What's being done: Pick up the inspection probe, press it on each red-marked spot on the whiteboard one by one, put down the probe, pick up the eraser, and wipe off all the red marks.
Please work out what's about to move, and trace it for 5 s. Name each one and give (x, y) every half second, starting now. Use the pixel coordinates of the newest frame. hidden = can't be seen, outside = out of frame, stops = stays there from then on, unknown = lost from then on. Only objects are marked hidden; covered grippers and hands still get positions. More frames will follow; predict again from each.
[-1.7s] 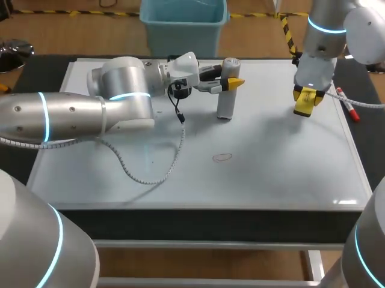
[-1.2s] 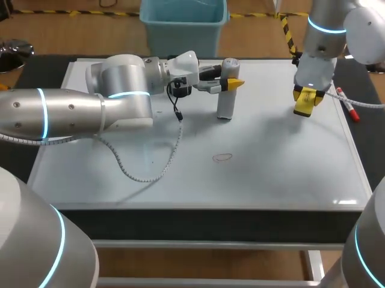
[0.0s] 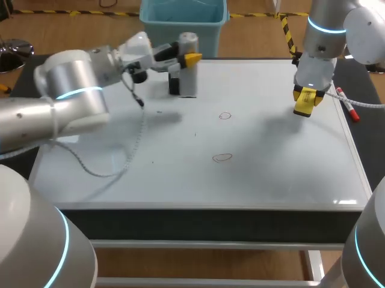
grey inspection probe: (188, 65) (152, 68) (116, 70) (107, 71) (107, 71) (107, 71) (107, 71) (107, 71) (107, 71) (107, 71) (111, 74)
yellow whiteboard eraser: (306, 101) (306, 101) (306, 101) (284, 102) (241, 111) (223, 116) (233, 116) (243, 115) (259, 109) (280, 99) (296, 91)
robot's left gripper: (193, 48) (143, 49) (115, 53) (110, 53) stops
robot's right gripper: (307, 100) (307, 100) (307, 100) (284, 101) (242, 110) (221, 115) (223, 117) (241, 115) (254, 109) (287, 91) (297, 90)

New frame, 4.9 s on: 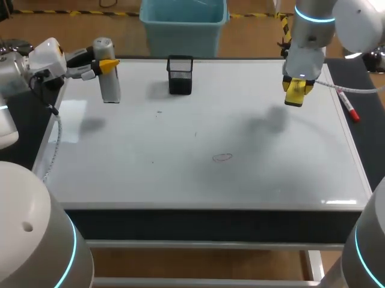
grey inspection probe: (107, 71) (128, 85) (149, 100) (193, 121) (218, 126) (222, 130) (226, 133) (226, 133) (226, 133) (223, 128) (201, 112)
robot's left gripper: (110, 53) (112, 54) (153, 82) (200, 104) (227, 111) (233, 117) (236, 119) (236, 120) (235, 121) (235, 121) (211, 98)

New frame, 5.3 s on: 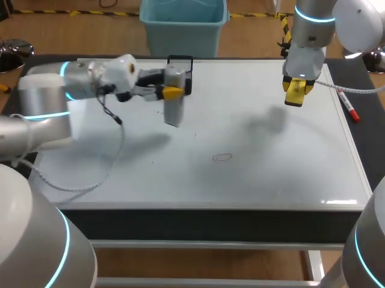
grey inspection probe: (174, 96) (156, 92) (138, 88) (120, 83) stops
yellow whiteboard eraser: (296, 91) (296, 91) (296, 91) (296, 91) (273, 117) (239, 145) (221, 153) (220, 154) (218, 155) (221, 152) (224, 149)
robot's left gripper: (181, 80) (143, 68) (128, 66) (123, 67) stops
robot's right gripper: (297, 90) (297, 90) (297, 90) (297, 90) (274, 116) (241, 144) (222, 152) (214, 154) (219, 155) (233, 154) (245, 152)

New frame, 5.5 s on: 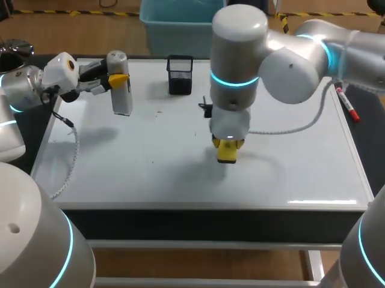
yellow whiteboard eraser: (227, 146) (211, 154) (218, 153) (232, 150) (253, 142) (269, 124) (271, 109) (274, 95) (267, 84) (266, 82) (264, 85)
robot's right gripper: (229, 145) (209, 155) (212, 155) (235, 150) (255, 141) (271, 127) (275, 123) (275, 93) (269, 82) (267, 82) (265, 86)

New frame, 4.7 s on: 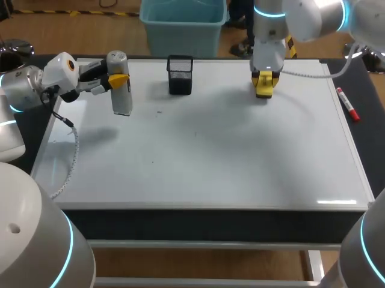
grey inspection probe: (120, 83) (120, 83) (120, 83) (120, 83) (120, 83) (120, 83) (120, 83) (130, 59) (153, 40) (172, 31) (179, 34)
robot's left gripper: (123, 67) (123, 67) (123, 67) (123, 67) (123, 67) (123, 67) (123, 67) (131, 43) (158, 13) (177, 14) (183, 15)
robot's right gripper: (266, 84) (264, 86) (264, 86) (271, 69) (282, 50) (290, 32) (294, 30) stops

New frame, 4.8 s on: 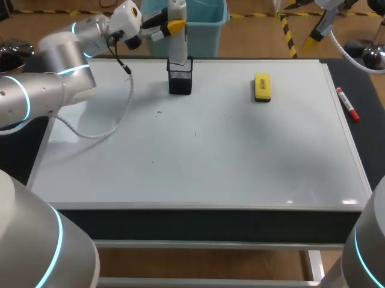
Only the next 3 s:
grey inspection probe: (177, 32) (180, 38) (182, 46) (183, 53) (183, 58) (182, 61) (179, 63)
robot's left gripper: (181, 14) (185, 21) (187, 29) (189, 37) (190, 42) (188, 43) (184, 41)

